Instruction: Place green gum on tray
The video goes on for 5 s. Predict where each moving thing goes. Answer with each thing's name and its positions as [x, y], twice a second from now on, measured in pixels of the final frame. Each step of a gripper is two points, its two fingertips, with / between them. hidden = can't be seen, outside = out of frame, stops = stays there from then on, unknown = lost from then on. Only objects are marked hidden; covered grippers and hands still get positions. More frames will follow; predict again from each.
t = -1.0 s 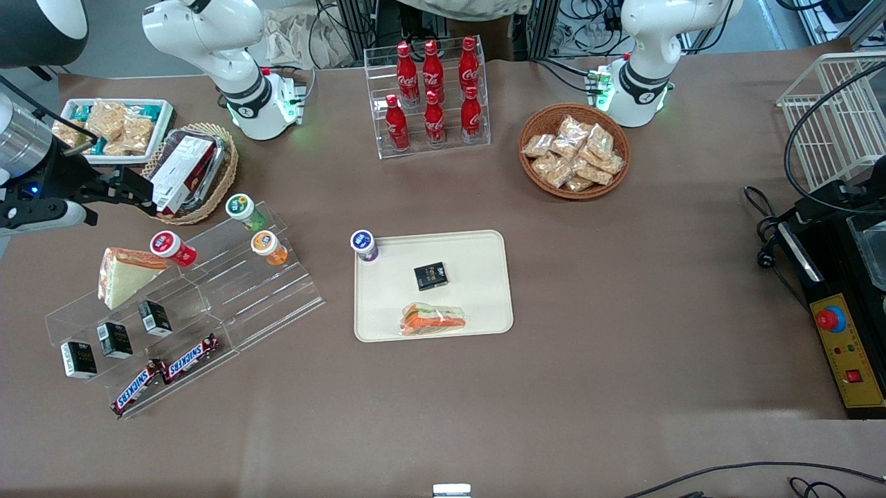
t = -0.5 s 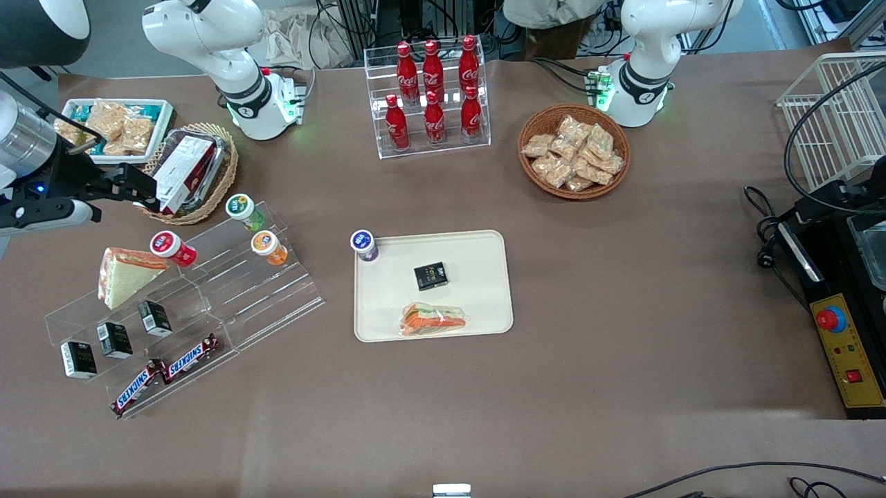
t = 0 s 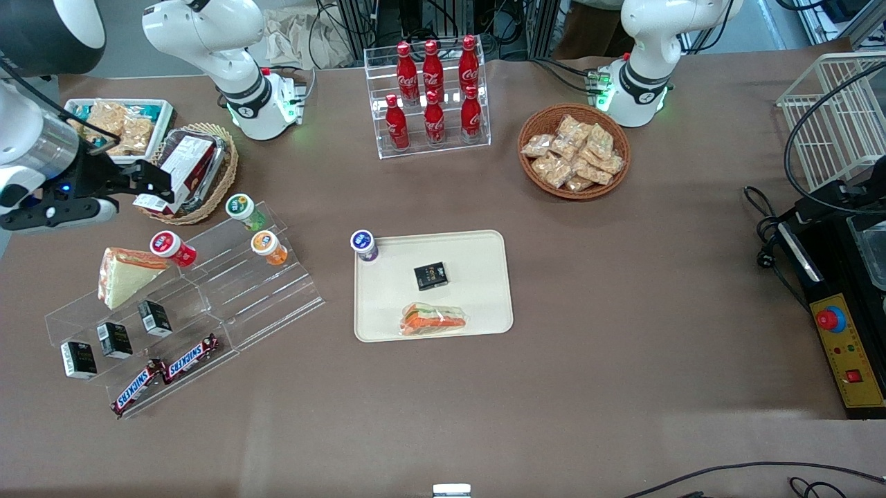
green gum bottle with white lid: [245, 210] [245, 210] [245, 210] [245, 210] [244, 209] [241, 204] [267, 209] [325, 224] [383, 239] [391, 243] [390, 246]
black robot gripper: [173, 181]/[169, 199] [215, 165]/[211, 183] [249, 181]/[245, 197] [256, 191]/[246, 209] [259, 198]/[244, 216] [253, 194]/[240, 210] [277, 200]/[266, 215] [336, 216]/[324, 231] [394, 233]/[382, 247] [402, 238]/[389, 252] [401, 242]/[388, 255]

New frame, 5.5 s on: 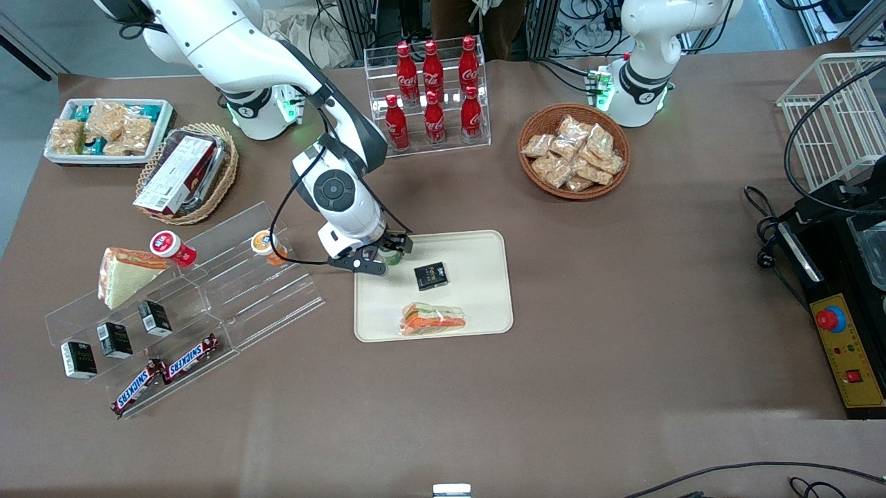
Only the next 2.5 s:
black robot gripper: [400, 245]/[386, 259] [404, 240]/[389, 255] [407, 234]/[391, 250] [334, 229]/[321, 247] [224, 225]/[215, 244] [168, 223]/[162, 242]

